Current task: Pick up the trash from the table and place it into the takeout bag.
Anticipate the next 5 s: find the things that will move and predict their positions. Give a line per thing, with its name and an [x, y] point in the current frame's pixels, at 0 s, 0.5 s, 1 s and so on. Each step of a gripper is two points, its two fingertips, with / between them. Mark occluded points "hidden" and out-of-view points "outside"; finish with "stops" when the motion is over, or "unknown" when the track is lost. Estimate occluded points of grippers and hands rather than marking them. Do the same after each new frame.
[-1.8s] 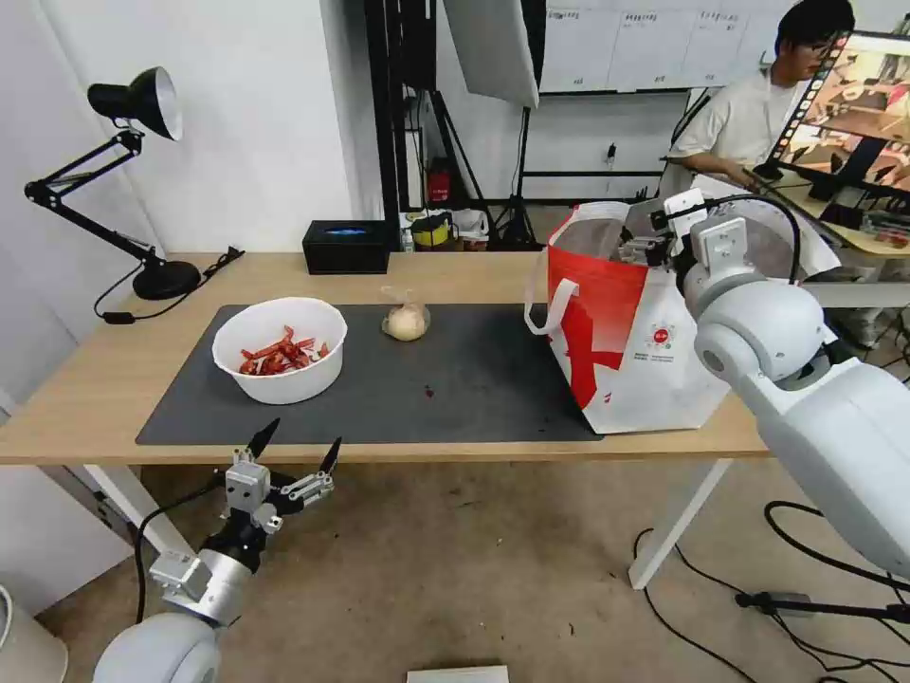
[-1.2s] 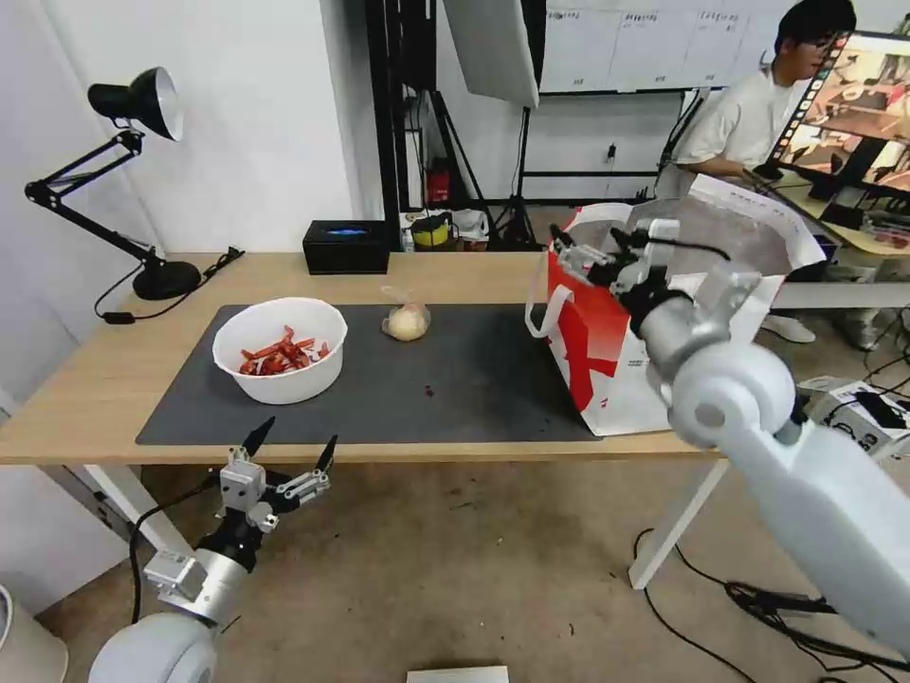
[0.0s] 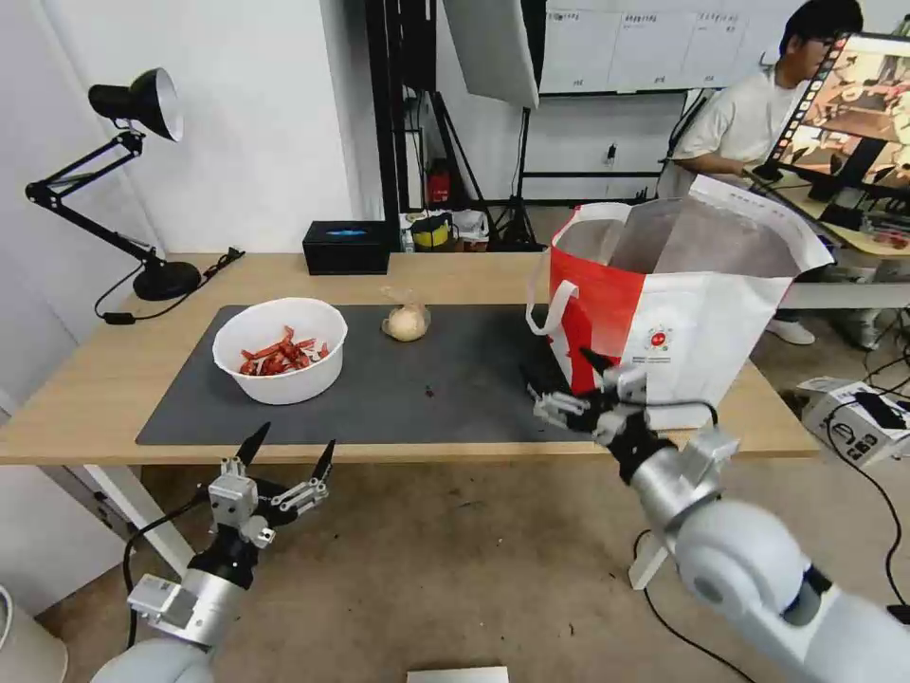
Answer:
robot's left gripper: [266, 428]/[334, 444] [261, 451]/[328, 467] [262, 459]/[327, 473] [264, 457]/[330, 472] [262, 452]/[328, 468] [263, 446]/[329, 464] [250, 440]/[318, 457] [239, 447]/[308, 463] [242, 448]/[310, 464] stops
robot's right gripper: [583, 352]/[522, 371] [594, 433]/[532, 447] [592, 447]/[530, 461] [591, 452]/[528, 467] [590, 447]/[528, 462] [582, 428]/[521, 443] [516, 364]/[460, 383] [455, 291]/[404, 303] [427, 288]/[380, 298] [431, 296]/[387, 312] [425, 312]/[383, 330]

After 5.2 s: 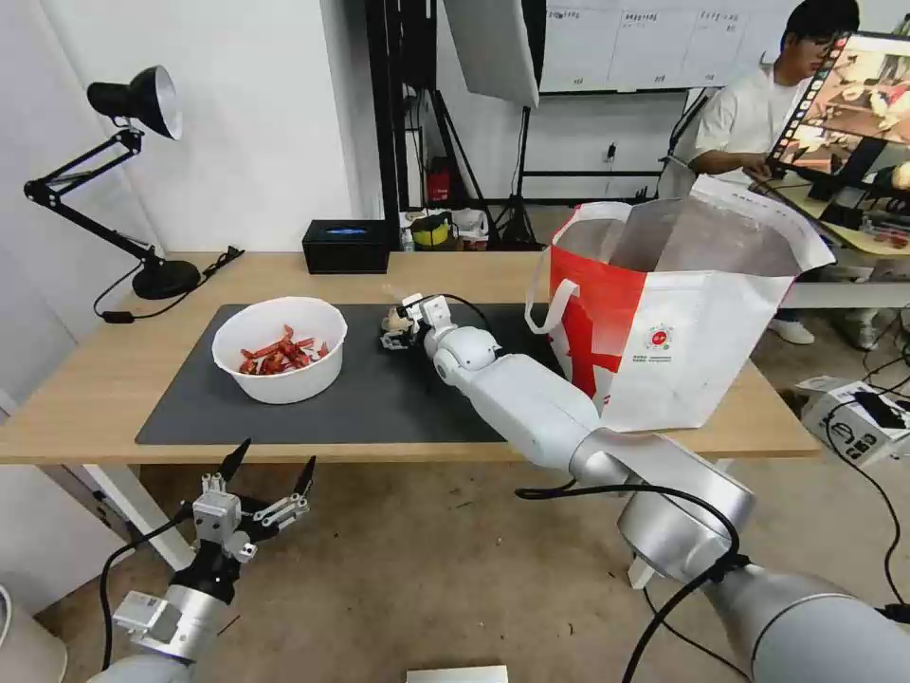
bun in clear plastic wrap: [404, 319] [397, 316] [408, 309] [435, 300] [481, 306] [567, 222] [593, 219] [619, 215] [646, 212] hidden hidden
robot's right gripper: [425, 312]/[384, 331] [413, 319]/[390, 330] [394, 325]/[390, 327] [432, 301]/[429, 302] [479, 310]/[474, 312] [563, 229]/[558, 231] [623, 194]/[618, 195] [641, 219]/[636, 219] [649, 219]/[627, 219] [670, 217]/[608, 217] [672, 218]/[602, 219]

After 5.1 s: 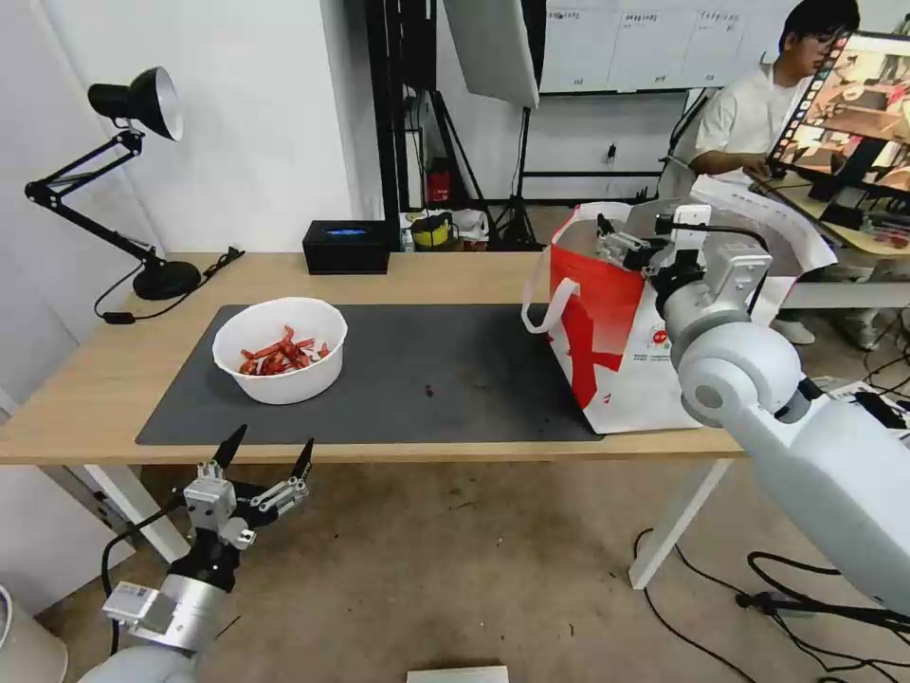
robot's left gripper: [243, 430]/[313, 443] [238, 426]/[309, 438] [220, 432]/[294, 442] [215, 437]/[290, 448] [214, 442]/[288, 452] [216, 446]/[289, 457] [163, 386]/[240, 389] [163, 351]/[228, 344] [157, 374]/[216, 356] [173, 360]/[227, 337] [185, 367]/[240, 346]
robot's right gripper: [672, 217]/[601, 218] [613, 229]/[545, 237] [558, 323]/[494, 345] [565, 407]/[504, 427] [575, 418]/[512, 434] stops

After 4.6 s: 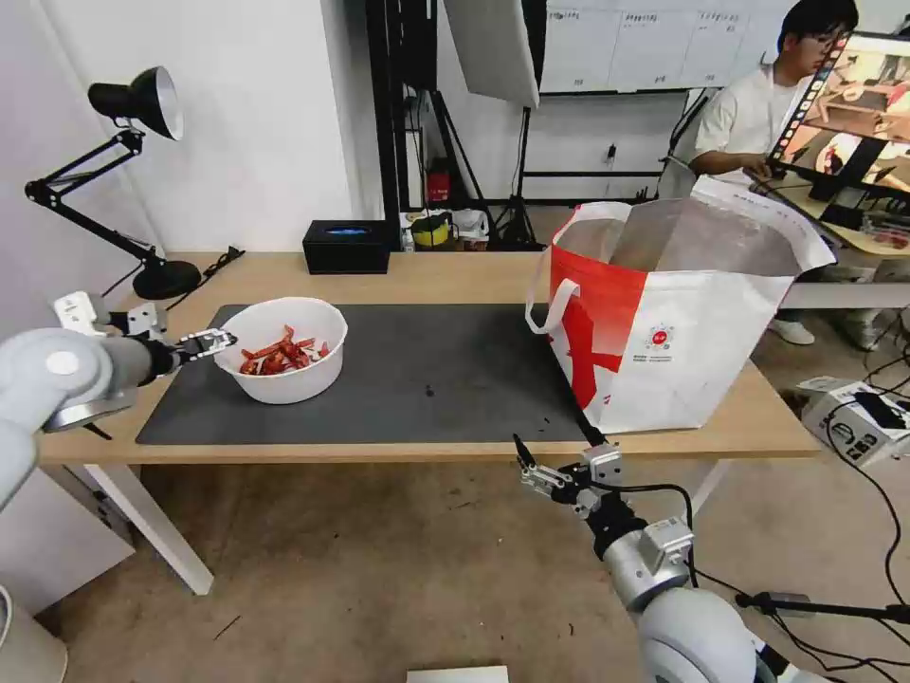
white bowl of crayfish shells: [280, 350] [280, 350] [280, 350] [282, 348] [290, 337] [298, 327] [386, 233] [497, 184] [610, 153] [630, 167] [636, 196]
robot's left gripper: [184, 359]/[238, 337] [185, 365]/[240, 345] [189, 366]/[244, 349] [206, 366]/[238, 357] [230, 366]/[230, 366] [243, 333]/[243, 333] [324, 227]/[324, 227] [436, 166]/[436, 166] [538, 141]/[538, 141] [564, 163]/[564, 163] [565, 171]/[565, 171]

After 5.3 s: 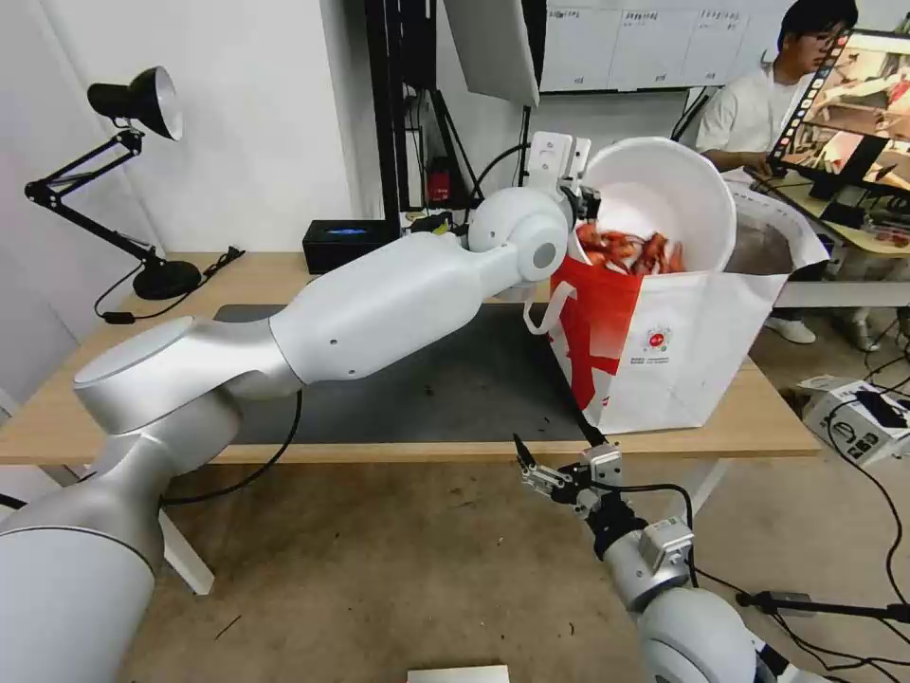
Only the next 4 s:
white bowl of crayfish shells: [653, 218] [650, 277] [638, 301] [626, 324] stops
robot's left gripper: [587, 193]/[588, 193] [586, 246]/[596, 248] [571, 216]/[621, 220] [458, 196]/[523, 193] [355, 261]/[413, 255] [247, 330]/[309, 322] [216, 378]/[279, 370] [190, 436]/[256, 425] [194, 445]/[259, 434]

